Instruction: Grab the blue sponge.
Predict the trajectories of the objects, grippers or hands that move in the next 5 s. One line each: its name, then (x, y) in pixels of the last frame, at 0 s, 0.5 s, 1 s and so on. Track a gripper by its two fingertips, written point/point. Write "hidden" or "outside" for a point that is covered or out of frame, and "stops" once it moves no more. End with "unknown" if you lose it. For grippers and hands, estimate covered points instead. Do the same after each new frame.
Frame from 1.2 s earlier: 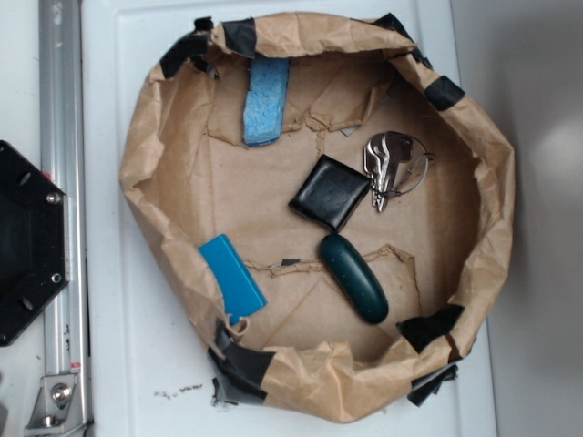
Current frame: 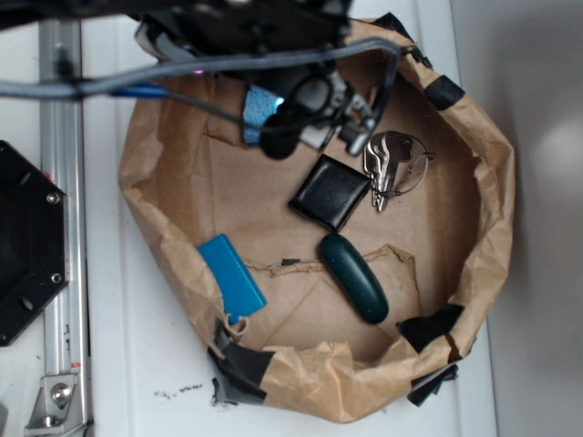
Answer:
black robot gripper: (228, 77)/(296, 91) (232, 90)/(301, 100) (237, 102)/(305, 109) (235, 94)/(301, 102) (235, 94)/(301, 102) (235, 99)/(301, 109) (233, 105)/(298, 118) (232, 109)/(296, 124) (236, 110)/(291, 123) (245, 108)/(284, 117) (255, 104)/(294, 113)

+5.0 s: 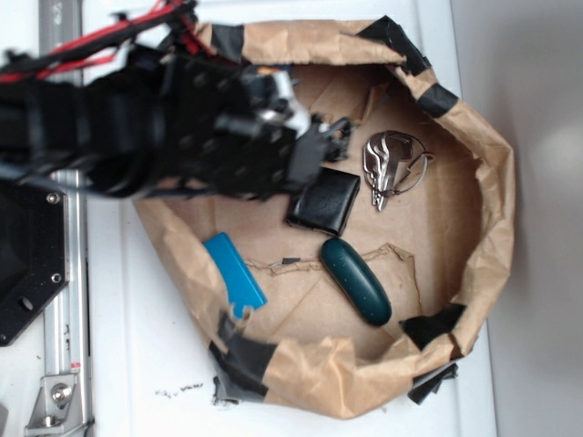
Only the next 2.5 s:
blue sponge: hidden (291, 96) (291, 96) (258, 117) hidden hidden
black square box: (323, 200) (323, 200) (323, 200) (307, 217) hidden hidden
black robot gripper: (255, 104)/(294, 113) (269, 105)/(308, 114) (269, 106)/(307, 115) (236, 132)/(274, 142) (235, 168)/(273, 173) (269, 164)/(308, 167)

